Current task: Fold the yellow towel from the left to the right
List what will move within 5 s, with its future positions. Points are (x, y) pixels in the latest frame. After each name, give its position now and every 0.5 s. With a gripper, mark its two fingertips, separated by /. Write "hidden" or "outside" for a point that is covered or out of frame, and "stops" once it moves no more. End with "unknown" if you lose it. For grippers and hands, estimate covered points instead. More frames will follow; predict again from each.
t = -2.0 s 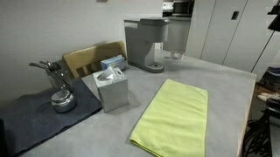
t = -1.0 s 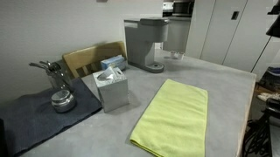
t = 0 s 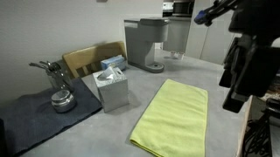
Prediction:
gripper: (222, 86)/(229, 107) (202, 101)/(201, 126) (199, 103)/(198, 127) (190, 106)/(187, 130) (171, 113)/(166, 134) (157, 123)/(150, 147) (159, 126)/(148, 149) (160, 126)/(147, 150) (162, 125)/(149, 148) (162, 131)/outside (165, 137)/outside

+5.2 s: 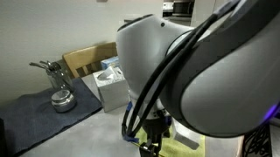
yellow towel: (175, 122) (175, 122) (174, 123) (173, 123) (173, 123) (174, 122) (174, 119) (176, 116) (177, 114) (177, 113) (178, 112)
gripper: (165, 137)/outside (163, 137)/outside (158, 141)/(155, 150) (157, 144)/(156, 145) (157, 142)/(157, 144) (158, 139)/(158, 140) (160, 133)/(159, 134) (164, 125)/(163, 126) (166, 120)/(166, 121) (168, 118)/(167, 119) (169, 113)/(169, 114)

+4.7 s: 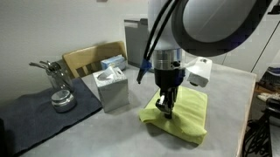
yellow towel: (178, 112) (179, 111) (180, 110) (182, 110) (183, 109) (185, 108) (188, 106) (190, 105) (190, 106) (187, 108) (186, 107)
gripper: (168, 116)/(168, 117) (171, 111)/(170, 112) (174, 107)/(174, 108) (179, 105)/(178, 106) (183, 101)/(183, 102) (186, 97)/(186, 98) (190, 95)/(190, 96) (194, 93)/(194, 94) (189, 101)/(189, 102) (184, 112)/(185, 113) (184, 105)/(184, 106)

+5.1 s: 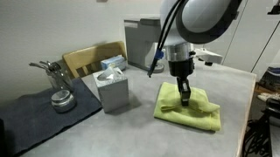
yellow towel: (186, 107) (188, 105) (188, 103) (188, 100) (189, 99) (190, 99) (193, 98) (195, 97) (194, 99) (193, 100) (192, 102)
gripper: (184, 104)/(185, 105) (186, 97)/(186, 98) (186, 95)/(186, 95) (186, 87)/(186, 87) (187, 81)/(187, 82) (189, 83)/(189, 84) (193, 81)/(193, 82) (199, 82)/(200, 83) (215, 93)/(230, 98) (244, 108)/outside (265, 114)/outside

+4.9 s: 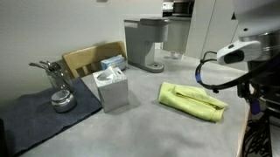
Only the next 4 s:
gripper: (256, 113)/outside (239, 90)/(276, 109) (241, 92)/outside stops

